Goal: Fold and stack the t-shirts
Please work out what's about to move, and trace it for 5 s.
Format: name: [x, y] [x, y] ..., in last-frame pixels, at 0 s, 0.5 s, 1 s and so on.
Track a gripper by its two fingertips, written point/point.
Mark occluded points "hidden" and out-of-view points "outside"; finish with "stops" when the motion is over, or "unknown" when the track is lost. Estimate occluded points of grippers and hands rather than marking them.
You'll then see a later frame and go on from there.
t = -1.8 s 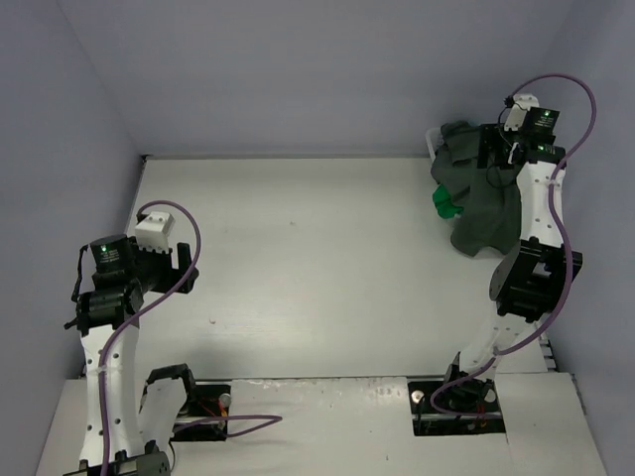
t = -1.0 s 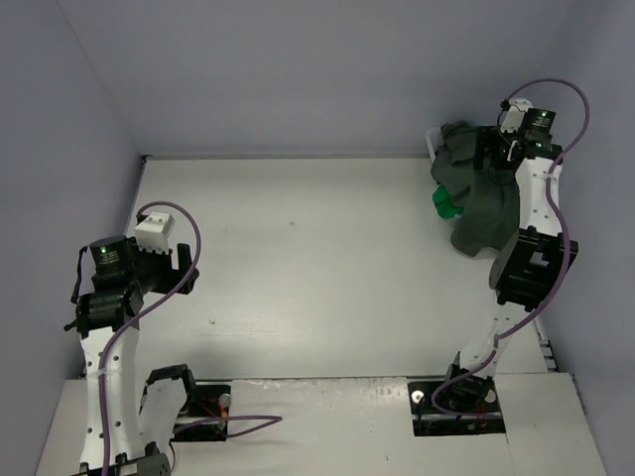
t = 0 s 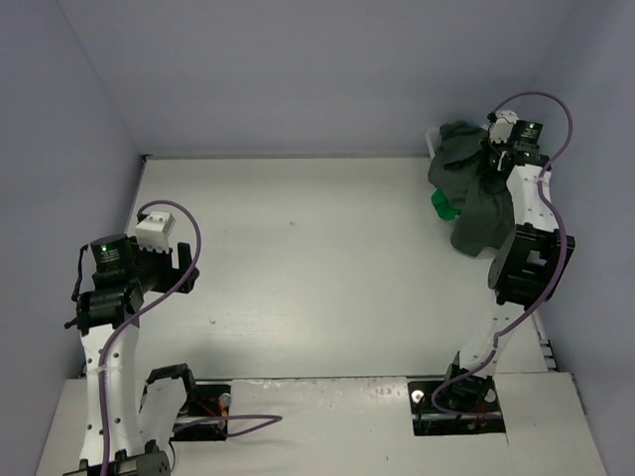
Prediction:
dark grey t-shirt: [476, 188] [434, 175] [389, 200] [365, 244] [377, 258] [383, 259] [383, 259] [383, 259] [383, 259] [384, 256] [385, 253]
robot's left gripper: [169, 270]/[195, 274] [169, 270]/[195, 273] [167, 270]/[193, 273] [165, 270]/[192, 273] [170, 270]/[197, 273] [246, 252]/[265, 269] [260, 238]/[278, 255] [256, 235]/[275, 252] [256, 235]/[274, 252] [288, 218]/[304, 235] [348, 241]/[362, 260]
robot's right gripper: [477, 170]/[477, 170] [450, 133]/[450, 133] [411, 129]/[411, 129] [373, 205]/[373, 205] [384, 223]/[406, 208] [381, 238]/[399, 225] [394, 292]/[406, 274] [402, 290]/[412, 271] [410, 281]/[410, 280] [419, 258]/[419, 258] [416, 258]/[416, 258]

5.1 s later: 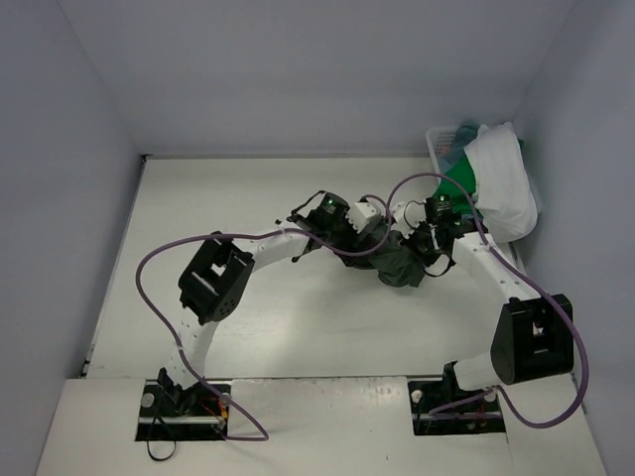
dark grey t-shirt: [385, 253] [384, 251] [364, 231] [341, 220] [340, 288] [348, 301] [353, 299] stops
robot's left gripper: [349, 241]/[362, 259] [357, 238]/[358, 239] [340, 221]/[340, 221] [283, 166]/[283, 166] [213, 202]/[213, 202] [278, 212]/[278, 212] [288, 217]/[288, 217] [280, 270]/[280, 270] [267, 278]/[275, 293] [261, 279]/[271, 296] [259, 282]/[268, 299]
robot's right gripper: [416, 259]/[416, 259] [415, 260]/[415, 260] [417, 247]/[417, 247] [388, 203]/[388, 203] [397, 215]/[397, 215] [361, 243]/[361, 243] [388, 229]/[396, 223] [400, 283]/[406, 272] [424, 306]/[426, 288] [400, 320]/[395, 293] [391, 336]/[382, 310]

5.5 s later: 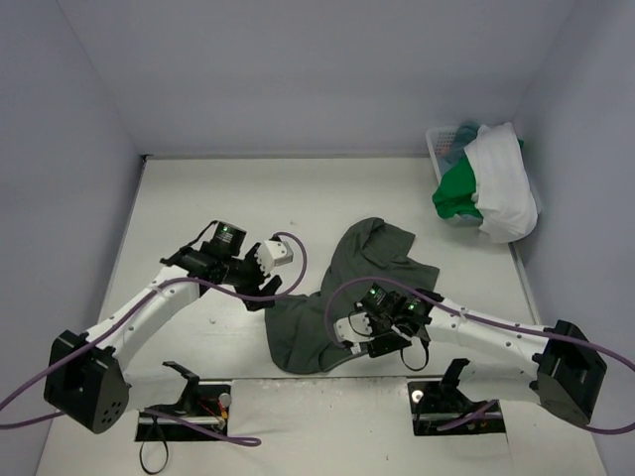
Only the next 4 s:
dark grey t-shirt: [353, 298] [353, 298] [348, 298] [336, 284] [345, 283] [353, 282] [357, 279] [361, 274] [363, 270]
robot's left gripper: [265, 288]/[273, 305] [277, 290]/[283, 307] [280, 293]/[286, 310] [284, 283]/[291, 300] [280, 282]/[289, 297] [299, 291]/[306, 306] [317, 313]/[319, 334] [340, 314]/[340, 326] [316, 289]/[316, 289]
robot's right gripper: [393, 335]/[385, 310] [392, 342]/[383, 319] [374, 331]/[374, 331] [344, 282]/[344, 282] [380, 269]/[380, 269] [388, 269]/[388, 269] [382, 257]/[382, 257] [381, 257]/[381, 257] [385, 251]/[385, 251]

